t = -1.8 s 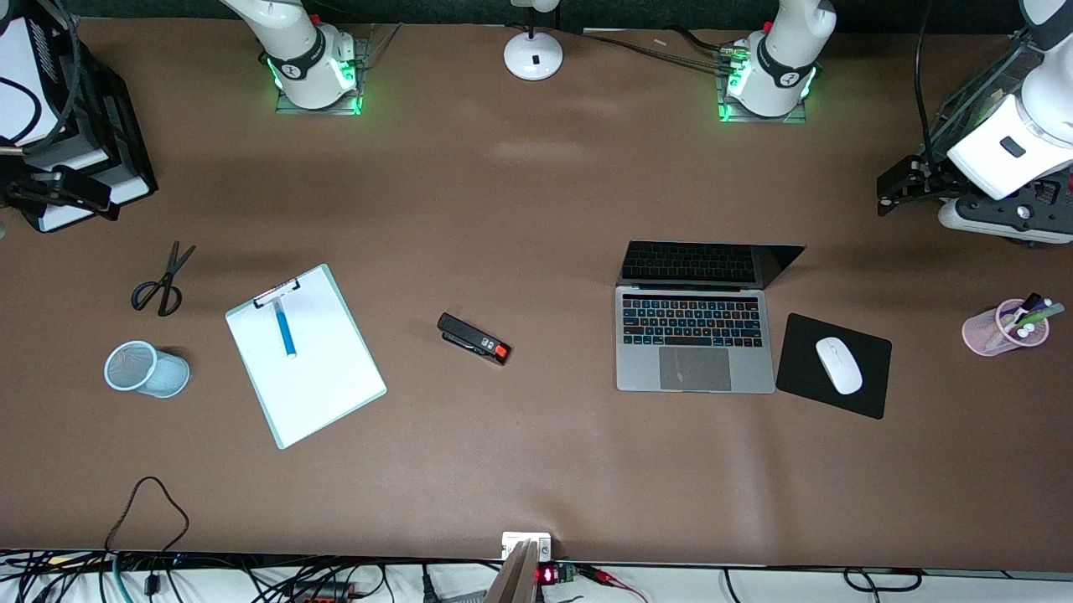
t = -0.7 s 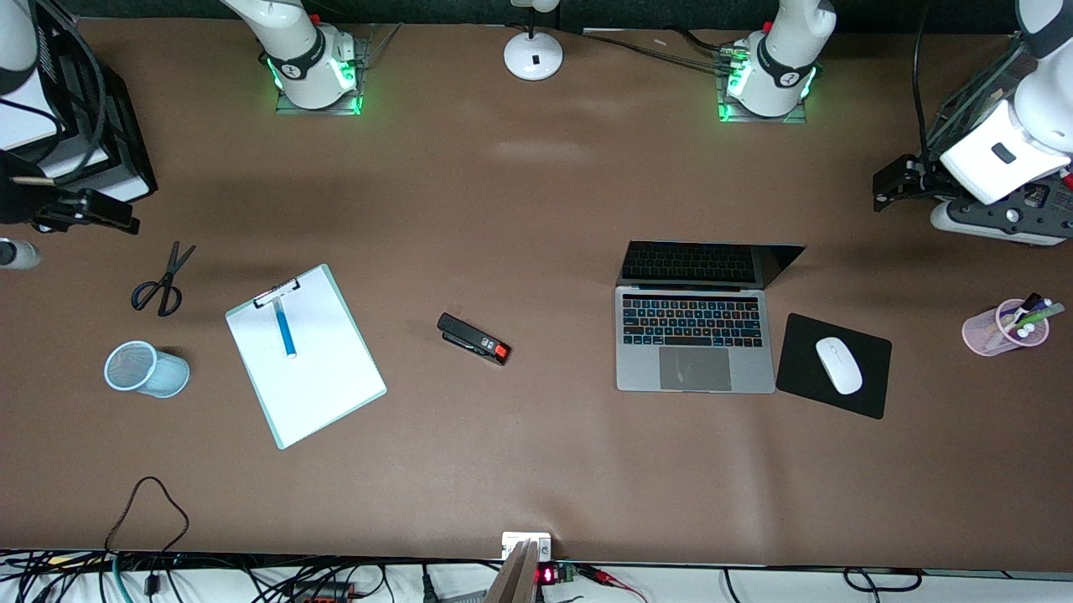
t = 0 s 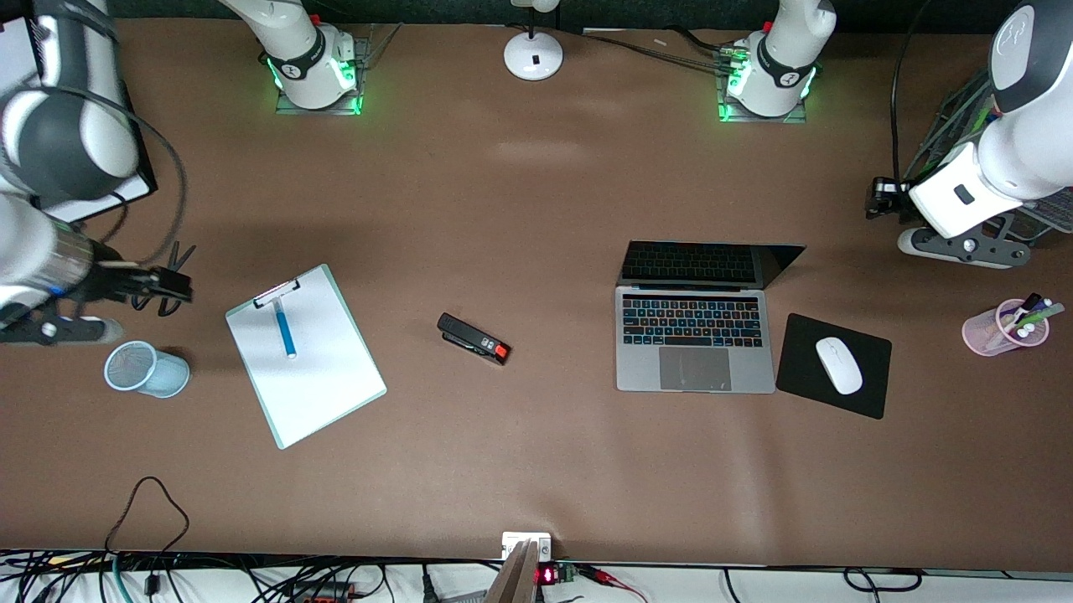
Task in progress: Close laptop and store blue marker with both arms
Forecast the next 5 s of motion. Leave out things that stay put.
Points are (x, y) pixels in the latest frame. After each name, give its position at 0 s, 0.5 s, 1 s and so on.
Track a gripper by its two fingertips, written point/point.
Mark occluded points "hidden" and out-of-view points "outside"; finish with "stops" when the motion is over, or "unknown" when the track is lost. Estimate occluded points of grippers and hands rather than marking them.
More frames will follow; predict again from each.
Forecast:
silver laptop: (699, 317) (699, 317) (699, 317) (699, 317) (699, 318) (698, 330) (697, 338) stops
robot's left gripper: (867, 214)/(901, 219) (868, 196)/(869, 197) (803, 185)/(805, 185) (712, 199)/(713, 199) (708, 238)/(709, 238) (716, 277)/(717, 277) (717, 314)/(718, 314) (706, 337)/(707, 337) (701, 352)/(701, 352) (701, 360)/(701, 361) (701, 361)/(702, 361)
robot's right gripper: (126, 297)/(186, 296) (202, 339)/(256, 330) (235, 366)/(285, 355) (252, 362)/(298, 346) (260, 359)/(299, 340) (272, 358)/(302, 343) (272, 359)/(300, 345) (277, 357)/(296, 347) stops

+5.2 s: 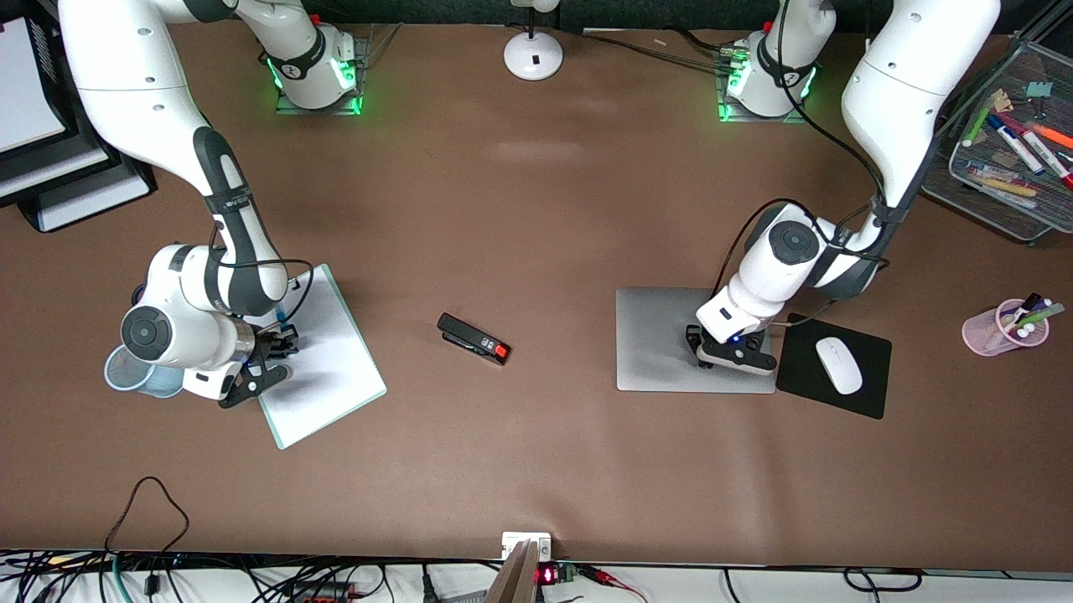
blue marker: (283, 327) (283, 327) (283, 327) (254, 332) (223, 337) (143, 349) (96, 357) (62, 356) (67, 349) (97, 340) (125, 340)
robot's left gripper: (699, 363)/(706, 365) (722, 355)/(731, 357) (729, 319)/(757, 324) (728, 291)/(784, 299) (807, 250)/(868, 257) (848, 229)/(913, 236) (872, 243)/(938, 246) (891, 227)/(961, 227) (879, 217)/(948, 218) (876, 215)/(944, 217) (870, 212)/(938, 215)
robot's right gripper: (282, 355)/(293, 349) (283, 354)/(292, 349) (283, 354)/(290, 351) (264, 365)/(272, 361) (230, 371)/(239, 367) (156, 368)/(165, 361) (104, 366)/(113, 357) (67, 370)/(75, 359) (80, 353)/(86, 342) (89, 336)/(93, 326) (122, 333)/(125, 324)

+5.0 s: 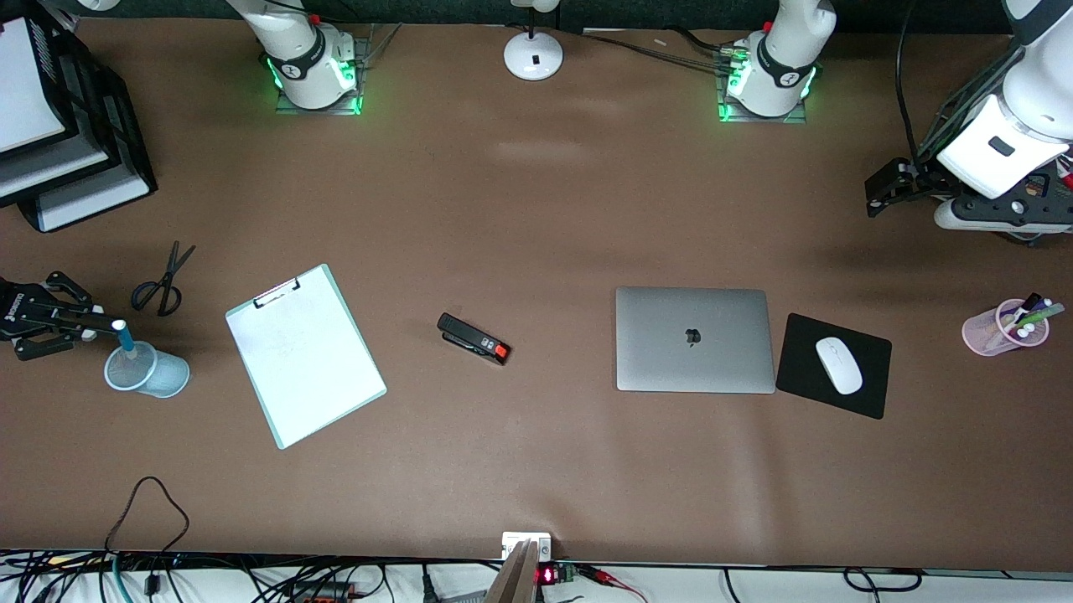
blue marker: (126, 340) (106, 339) (109, 345) (120, 349) (126, 353) (138, 357) (140, 361) (135, 368) (141, 372) (145, 366) (146, 363)
robot's right gripper: (122, 333)/(125, 324) (100, 329)/(104, 320) (104, 336)/(108, 327) (113, 339)/(116, 331) (121, 343)/(124, 335) (139, 345)/(142, 337) (134, 351)/(137, 343) (130, 360)/(133, 352) (135, 367)/(139, 359) (132, 370)/(142, 349) (77, 374)/(100, 322)

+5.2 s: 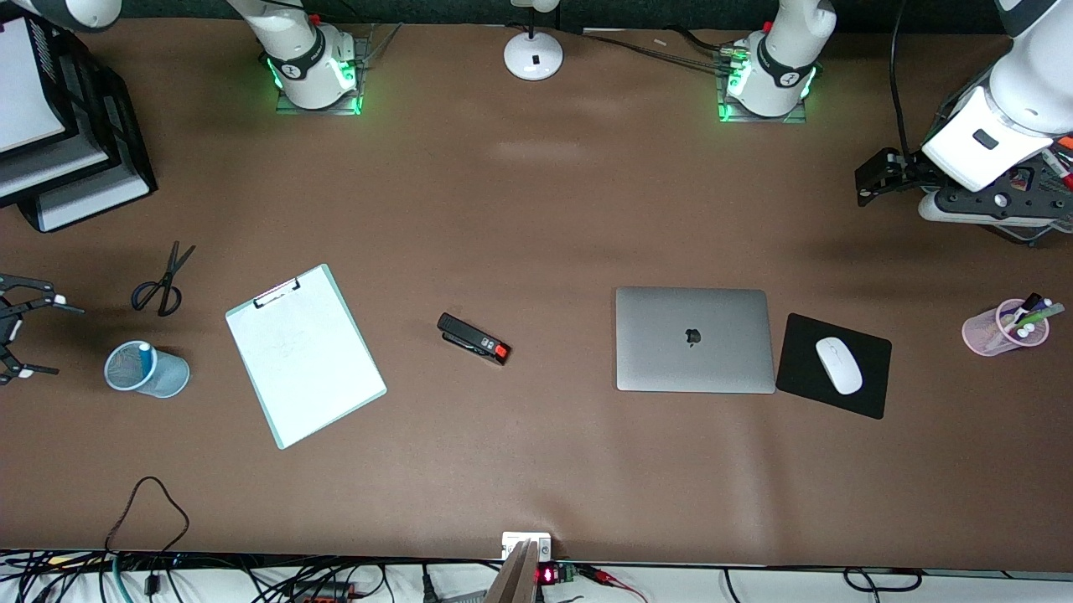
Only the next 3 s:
robot's right gripper: (64, 370)/(88, 315) (59, 342)/(86, 286) (98, 318)/(136, 272) (130, 295)/(181, 268) (106, 244)/(166, 241) (33, 212)/(103, 216) (30, 205)/(100, 209)

